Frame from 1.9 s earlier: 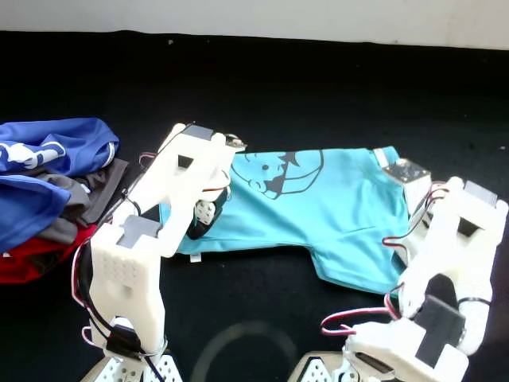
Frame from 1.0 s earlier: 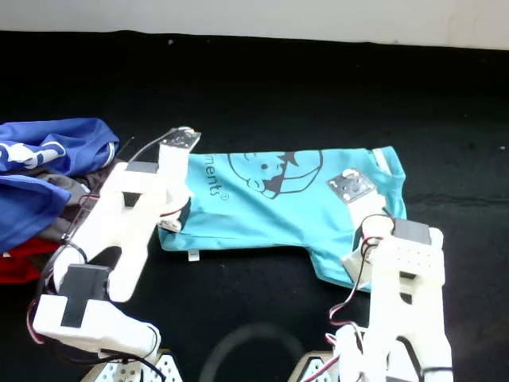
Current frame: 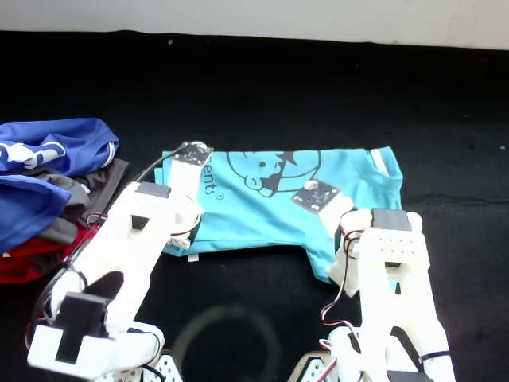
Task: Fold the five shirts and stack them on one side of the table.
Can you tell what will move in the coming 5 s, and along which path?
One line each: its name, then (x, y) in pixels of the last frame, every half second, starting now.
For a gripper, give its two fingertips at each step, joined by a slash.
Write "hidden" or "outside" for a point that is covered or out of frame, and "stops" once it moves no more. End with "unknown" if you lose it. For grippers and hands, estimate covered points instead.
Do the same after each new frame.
turquoise shirt: (293, 207) (293, 207) (293, 207) (289, 204) (282, 198) (279, 196) stops
left gripper: (172, 240)/(179, 243) (171, 240)/(178, 242) (171, 240)/(178, 242) (171, 240)/(178, 242) (171, 240)/(178, 242) (171, 240)/(178, 242) (171, 240)/(178, 242) (171, 240)/(178, 242) (171, 240)/(178, 242) (171, 240)/(178, 242) (162, 230)/(174, 233)
right gripper: (355, 273)/(363, 271) (362, 279)/(379, 263) (359, 290)/(377, 273) (372, 267)/(377, 263) (377, 233)/(383, 229) (376, 206)/(382, 203) (374, 185)/(381, 183) (369, 180)/(380, 177) (363, 178)/(380, 175) (357, 177)/(379, 173) (371, 178)/(394, 176)

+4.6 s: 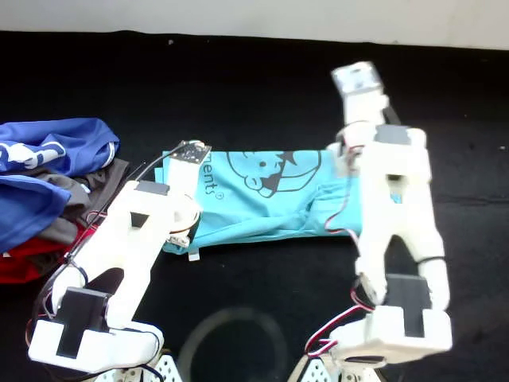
turquoise shirt: (278, 197) (278, 197) (278, 197) (278, 197) (266, 196) (253, 196) (240, 196) (274, 195) (287, 193) (295, 193) (295, 192)
left gripper: (171, 240)/(178, 242) (160, 227)/(173, 230) (150, 215)/(169, 219) (139, 203)/(164, 207) (137, 201)/(156, 205) (135, 200)/(147, 202) (133, 198)/(139, 200) (247, 177)/(254, 181) (293, 185)/(299, 189) (320, 184)/(330, 193) (300, 177)/(312, 188)
right gripper: (355, 177)/(379, 173) (375, 178)/(398, 177) (395, 179)/(417, 181) (414, 180)/(436, 185) (413, 212)/(433, 217) (412, 244)/(431, 249) (410, 275)/(429, 281) (391, 303)/(408, 310) stops

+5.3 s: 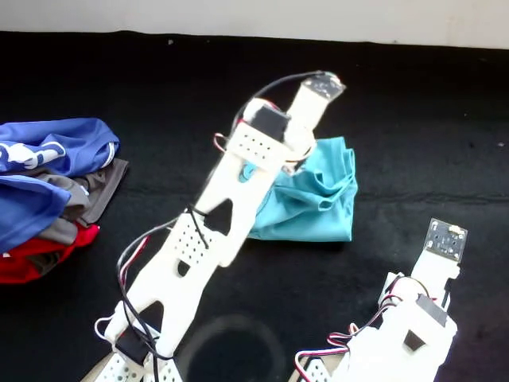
left gripper: (271, 177)/(278, 181) (288, 190)/(294, 194) (306, 204)/(311, 208) (319, 228)/(325, 232) (301, 227)/(307, 231) (238, 224)/(244, 228) (239, 223)/(245, 227) (240, 223)/(246, 227) (240, 227)/(246, 231) (232, 243)/(238, 247) (209, 231)/(216, 234)
right gripper: (390, 304)/(407, 310) (390, 304)/(407, 310) (390, 304)/(407, 310) (390, 304)/(407, 310) (390, 304)/(407, 310) (390, 304)/(407, 310) (390, 304)/(407, 310) (390, 304)/(407, 310) (390, 304)/(407, 310) (394, 291)/(412, 297) (397, 227)/(417, 231)

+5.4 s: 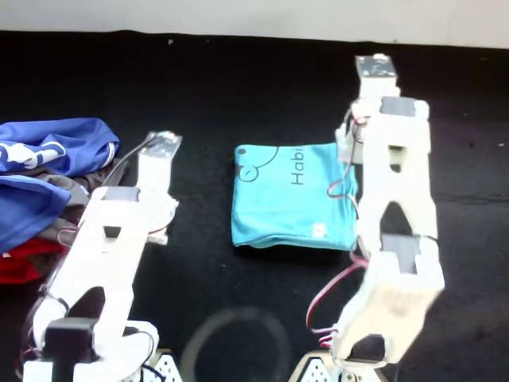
turquoise shirt: (294, 197) (297, 194) (297, 194) (297, 194) (297, 194) (335, 175) (373, 156) (406, 139) (416, 134) stops
right gripper: (352, 172)/(369, 173) (351, 164)/(366, 165) (360, 151)/(385, 153) (345, 178)/(370, 179) (329, 189)/(353, 189) (369, 179)/(385, 179) (409, 168)/(416, 169) (435, 163)/(442, 164) (445, 157)/(456, 159) (457, 145)/(481, 150) (455, 151)/(480, 157)

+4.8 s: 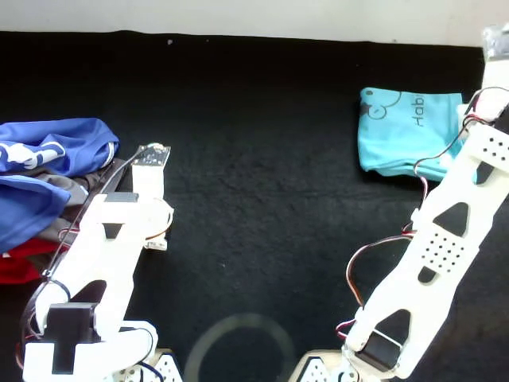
blue shirt: (46, 171) (46, 171) (46, 171) (46, 171) (46, 171) (45, 169) (43, 166) (44, 167) (46, 169) (49, 169) (45, 160)
left gripper: (145, 243)/(153, 244) (145, 243)/(153, 244) (144, 242)/(152, 244) (140, 241)/(149, 242) (136, 239)/(146, 240) (80, 220)/(99, 211) (24, 200)/(53, 183) (3, 198)/(36, 179) (12, 201)/(46, 186) (49, 179)/(68, 174) (30, 159)/(39, 155)
right gripper: (465, 137)/(491, 143) (440, 172)/(463, 179) (413, 210)/(435, 216) (384, 257)/(405, 259) (355, 304)/(375, 302) (356, 302)/(376, 299) stops

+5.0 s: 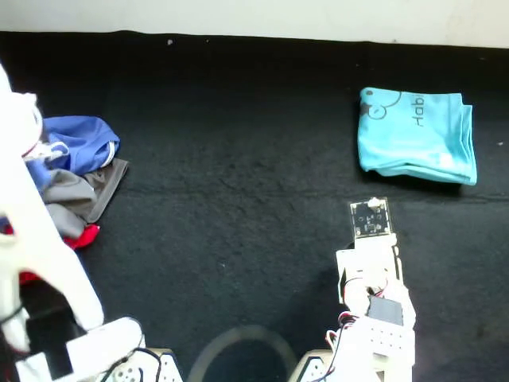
blue shirt: (45, 160) (151, 121) (281, 150) (277, 167) (258, 185) stops
gray shirt: (73, 199) hidden (105, 180) (105, 180) (105, 180) (105, 180) (72, 185) (62, 183) stops
red shirt: (38, 239) (42, 232) (44, 228) (45, 228) (45, 228) (45, 228) (33, 234) (28, 234) stops
left gripper: (30, 159)/(39, 155) (178, 70)/(189, 66) (305, 82)/(314, 86) (232, 104)/(240, 107) (129, 132)/(144, 130) (129, 174)/(140, 175) (52, 183)/(64, 181) (34, 166)/(45, 163) (179, 176)/(191, 180) (285, 227)/(301, 245) (297, 244)/(312, 264)
right gripper: (358, 298)/(378, 296) (358, 298)/(378, 296) (358, 298)/(378, 296) (358, 298)/(378, 296) (358, 298)/(378, 296) (358, 298)/(378, 296) (358, 298)/(378, 296) (358, 298)/(378, 296) (368, 301)/(387, 304) (374, 307)/(392, 313) (374, 307)/(392, 313)

